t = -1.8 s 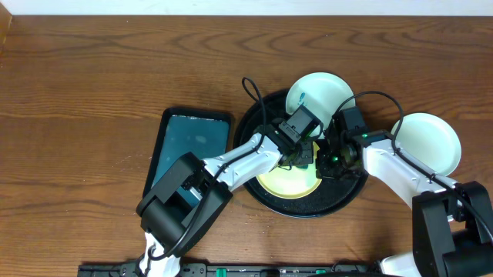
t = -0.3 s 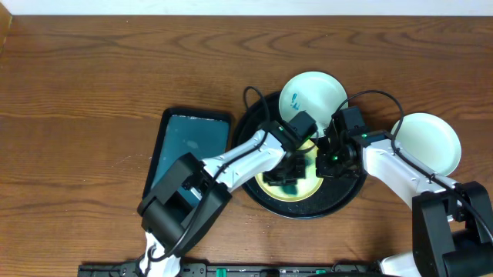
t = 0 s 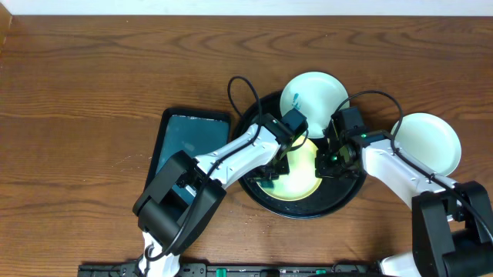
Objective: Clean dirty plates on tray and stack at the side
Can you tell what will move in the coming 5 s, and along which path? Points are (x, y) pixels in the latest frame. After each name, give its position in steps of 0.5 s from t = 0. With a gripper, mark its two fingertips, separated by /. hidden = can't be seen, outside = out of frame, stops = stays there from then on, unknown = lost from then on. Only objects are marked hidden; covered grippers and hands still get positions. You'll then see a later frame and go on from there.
yellow plate: (289, 168) (286, 167) (287, 169) (302, 160) (304, 152) (300, 150) (296, 149) stops
green and yellow sponge: (269, 175) (257, 163) (216, 145) (198, 165) (194, 169) stops
robot's left gripper: (260, 175)/(263, 175) (246, 162)/(249, 162) (196, 150)/(198, 149) (180, 166)/(199, 161) (169, 160)/(199, 151) stops
robot's right gripper: (320, 172)/(320, 172) (319, 173)/(319, 173) (320, 170)/(320, 170) (339, 157)/(339, 157) (341, 140)/(341, 140) (332, 141)/(332, 141) (324, 140)/(324, 140) (323, 140)/(323, 140) (317, 145)/(317, 145) stops

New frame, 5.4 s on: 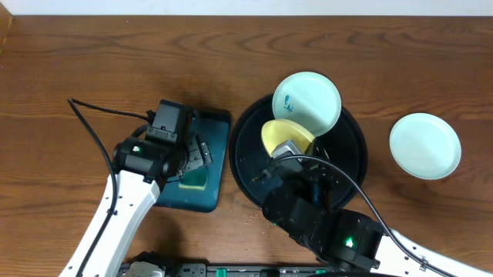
yellow plate: (295, 149) (289, 152) (303, 143) (418, 125) (426, 145) stops
pale green plate: (307, 105) (307, 105) (307, 105) (307, 105) (307, 105) (307, 105) (308, 105) (305, 119) (307, 151) (307, 157) (307, 162)
robot's left gripper: (167, 160)/(201, 150) (167, 160)/(201, 150) (167, 160)/(201, 150) (167, 160)/(201, 150) (167, 160)/(201, 150) (167, 160)/(201, 150) (167, 160)/(201, 150) (167, 160)/(201, 150) (167, 160)/(201, 150) (166, 164)/(203, 153) (190, 162)/(200, 159)
robot's right gripper: (316, 142)/(316, 142) (318, 139)/(318, 139) (342, 133)/(342, 133) (452, 150)/(452, 150) (449, 154)/(458, 168) (367, 106)/(381, 108) (337, 106)/(347, 106) (340, 113)/(340, 113) (340, 154)/(340, 154) (331, 151)/(344, 152) (333, 148)/(344, 147)

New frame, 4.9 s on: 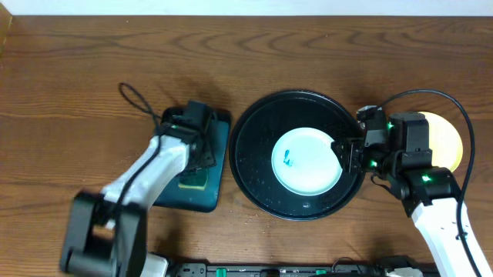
green and yellow sponge: (194, 169) (193, 166) (192, 170) (192, 175) (229, 144) (282, 144) (298, 161) (292, 156) (288, 153) (286, 154) (284, 154)
robot's left gripper: (184, 164)/(204, 159) (185, 164)/(199, 161) (186, 170)/(201, 166) (190, 174)/(192, 174) (223, 132)/(225, 132) (288, 147)/(290, 147) (295, 162)/(297, 162) (269, 155)/(271, 154) (303, 157)/(305, 157) (288, 163)/(290, 163) (275, 157)/(277, 157)
robot's right gripper: (333, 146)/(345, 145) (333, 151)/(344, 151) (333, 152)/(343, 151) (343, 148)/(352, 148) (335, 158)/(342, 159) (336, 160)/(336, 160) (336, 160)/(336, 160) (330, 163)/(330, 163) stops

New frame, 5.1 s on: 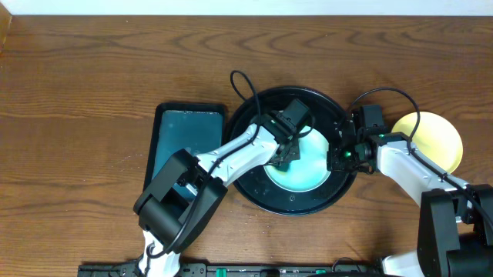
pale green plate: (297, 158) (302, 159) (301, 160) (297, 160) (295, 162) (297, 162) (300, 153) (300, 147) (298, 145) (301, 143) (303, 143)
green and yellow sponge: (283, 155) (306, 157) (307, 166) (274, 159) (250, 150) (212, 162) (195, 165) stops
robot's left gripper: (283, 154)/(285, 154) (311, 158)/(313, 158) (315, 170)/(317, 169) (264, 159)/(266, 159) (231, 142)/(234, 141) (181, 159)/(190, 155) (191, 152)/(214, 144) (187, 151)/(217, 143) stops
robot's right gripper: (330, 163)/(330, 163) (335, 161)/(335, 161) (334, 162)/(334, 162) (328, 163)/(328, 163) (328, 162)/(328, 162) (331, 157)/(331, 157) (333, 144)/(333, 144) (333, 139)/(333, 139) (323, 141)/(323, 141) stops

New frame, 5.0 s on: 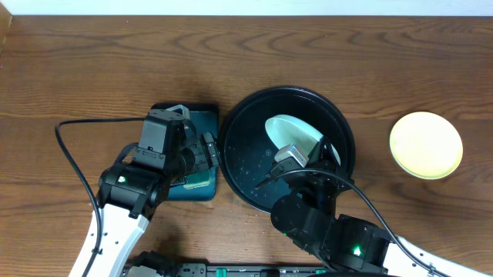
pale green plate: (303, 143) (309, 134) (313, 126) (320, 131) (377, 125) (423, 136) (426, 144) stops
robot's right gripper: (325, 140)/(325, 140) (336, 131)/(336, 131) (339, 128)/(339, 128) (334, 139)/(334, 139) (418, 131)/(418, 131) (461, 159)/(461, 159) (429, 107)/(447, 122) (338, 132)/(373, 129) (335, 132)/(369, 130) (350, 155)/(389, 149) (362, 154)/(402, 153)

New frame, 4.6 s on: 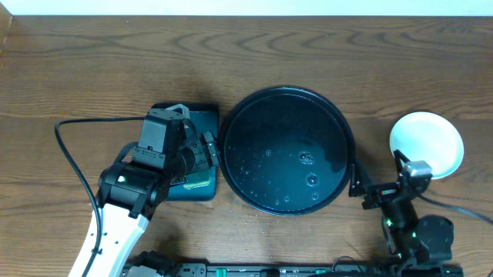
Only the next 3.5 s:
robot's left gripper: (187, 151)/(218, 143) (187, 151)/(218, 143) (187, 151)/(218, 143) (156, 154)/(188, 145) (116, 154)/(154, 149) (127, 152)/(161, 147) (134, 160)/(167, 154) (135, 161)/(167, 155)

